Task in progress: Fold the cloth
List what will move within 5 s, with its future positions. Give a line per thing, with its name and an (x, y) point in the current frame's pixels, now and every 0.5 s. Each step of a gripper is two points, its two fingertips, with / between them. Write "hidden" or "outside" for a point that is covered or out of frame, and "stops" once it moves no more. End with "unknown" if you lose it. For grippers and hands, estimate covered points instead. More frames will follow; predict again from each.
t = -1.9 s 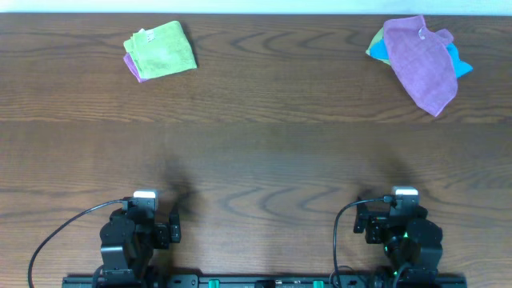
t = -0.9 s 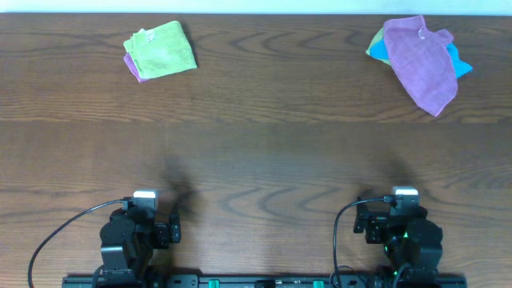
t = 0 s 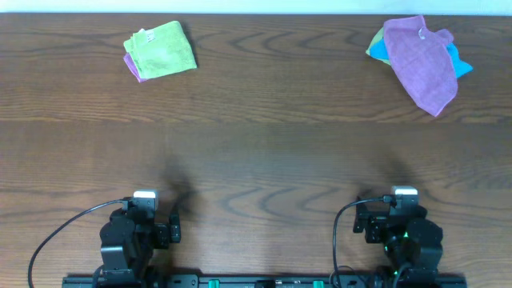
robot's right gripper: (358, 198)/(399, 197) (387, 161)/(430, 174) (429, 86)/(474, 104) (440, 64)/(479, 83) (427, 66)/(460, 82) (418, 66)/(446, 80) (417, 71)/(438, 81) (420, 71)/(435, 79) (424, 73)/(430, 76) (426, 76)/(427, 76) (425, 78)/(425, 78)

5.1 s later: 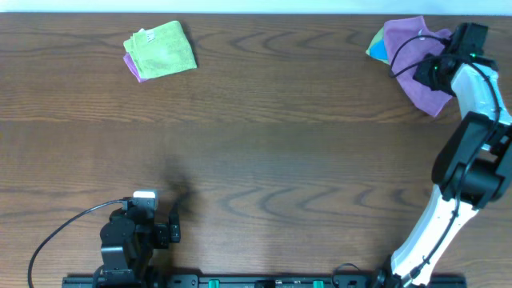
purple cloth: (420, 64) (397, 87) (333, 115) (240, 148) (246, 120) (252, 102) stops
robot's left gripper: (138, 203)/(177, 206) (138, 203)/(177, 206) (138, 203)/(177, 206) (138, 203)/(176, 206) (138, 203)/(176, 206) (137, 203)/(175, 206) (140, 194)/(178, 198) (159, 184)/(191, 186) (170, 157)/(199, 151) (190, 140)/(209, 117) (195, 142)/(211, 115)
robot's right gripper: (426, 75)/(426, 75) (408, 59)/(408, 59) (327, 77)/(327, 77) (239, 130)/(239, 130) (239, 88)/(240, 87) (311, 61)/(345, 51) (308, 71)/(335, 72) (295, 85)/(317, 91) (294, 92)/(315, 99) stops

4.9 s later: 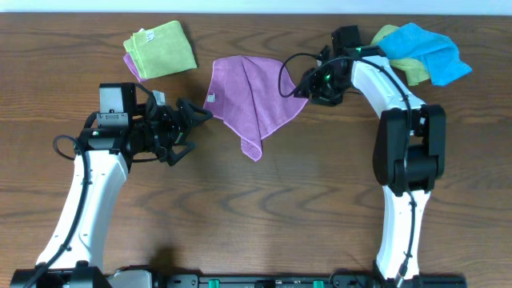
purple cloth: (253, 99) (253, 99) (253, 99) (253, 99) (254, 99) (275, 108) (284, 111) stops
robot's left gripper: (195, 142)/(211, 115) (195, 142)/(211, 115) (195, 142)/(211, 115) (195, 142)/(211, 115) (198, 142)/(215, 115) (231, 150)/(251, 128) (250, 158)/(272, 137) (265, 179)/(284, 156) (278, 182)/(297, 159) (284, 178)/(300, 153) (288, 177)/(303, 155)
robot's right gripper: (296, 94)/(311, 100) (295, 92)/(309, 98) (295, 92)/(308, 98) (292, 98)/(298, 100) (307, 101)/(307, 101) (334, 85)/(334, 85) stops

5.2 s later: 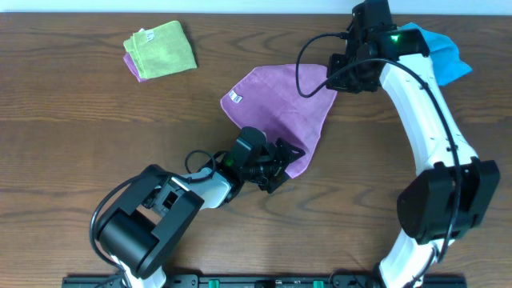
purple cloth: (284, 111) (283, 110) (282, 94) (258, 63) (263, 45) (264, 63) (264, 84) (261, 105) (256, 126) (257, 136) (258, 150)
robot's left gripper: (289, 175)/(304, 153) (294, 165)/(294, 164) (256, 111)/(256, 111) (225, 43)/(225, 43) (227, 19)/(227, 18) (236, 32)/(237, 31) (226, 93)/(226, 92) (215, 125)/(215, 125) (213, 167)/(214, 166) (212, 178)/(212, 178) (212, 191)/(212, 191)
robot's right gripper: (334, 83)/(334, 83) (334, 84)/(334, 84) (334, 92)/(334, 92) (318, 57)/(318, 57) (339, 26)/(339, 26) (348, 47)/(348, 47) (337, 87)/(337, 87) (324, 126)/(324, 126) (319, 157)/(319, 157) (319, 174)/(319, 174) (324, 189)/(324, 189)

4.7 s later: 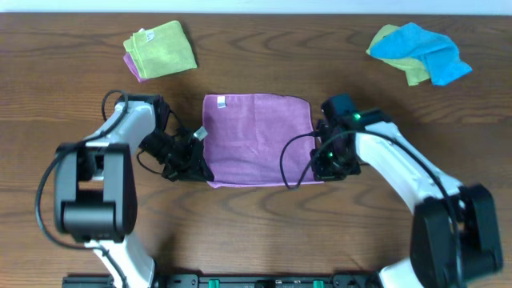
purple cloth: (258, 140) (258, 159) (255, 151) (252, 137) (252, 134) (251, 131) (248, 130) stops
robot's left gripper: (212, 180)/(212, 180) (212, 203)/(212, 203) (207, 176)/(208, 176) (202, 140)/(202, 140) (204, 126)/(205, 126) (204, 117)/(204, 116) (195, 119)/(201, 113) (189, 112)/(203, 97) (186, 106)/(200, 91) (211, 115)/(211, 115) (206, 123)/(206, 122)
robot's right gripper: (321, 179)/(321, 179) (325, 200)/(325, 200) (317, 167)/(317, 167) (312, 140)/(312, 140) (309, 132)/(309, 132) (307, 123)/(307, 123) (308, 126)/(319, 126) (309, 127)/(326, 127) (315, 128)/(334, 130) (306, 122)/(328, 131) (292, 128)/(311, 140)

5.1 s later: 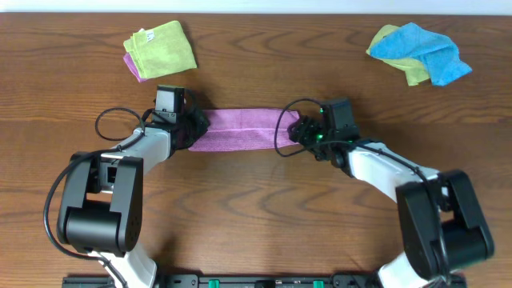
purple cloth: (245, 130) (242, 130) (245, 127) (249, 125) (242, 127) (237, 130) (236, 132) (230, 133) stops
robot's left gripper: (206, 124)/(206, 124) (205, 125)/(206, 125) (208, 128)/(209, 128) (218, 131)/(219, 131) (219, 131)/(219, 131) (220, 131)/(220, 131) (212, 126)/(212, 125) (194, 113)/(194, 113) (186, 115)/(187, 114) (182, 111)/(183, 111) (162, 124)/(184, 103)
robot's right gripper: (289, 128)/(307, 140) (279, 121)/(291, 130) (285, 117)/(285, 117) (287, 103)/(287, 103) (258, 112)/(258, 112) (237, 114)/(237, 114) (237, 118)/(237, 118) (231, 130)/(231, 129) (208, 143)/(221, 137) (193, 148)/(215, 137) (234, 119)/(266, 111)

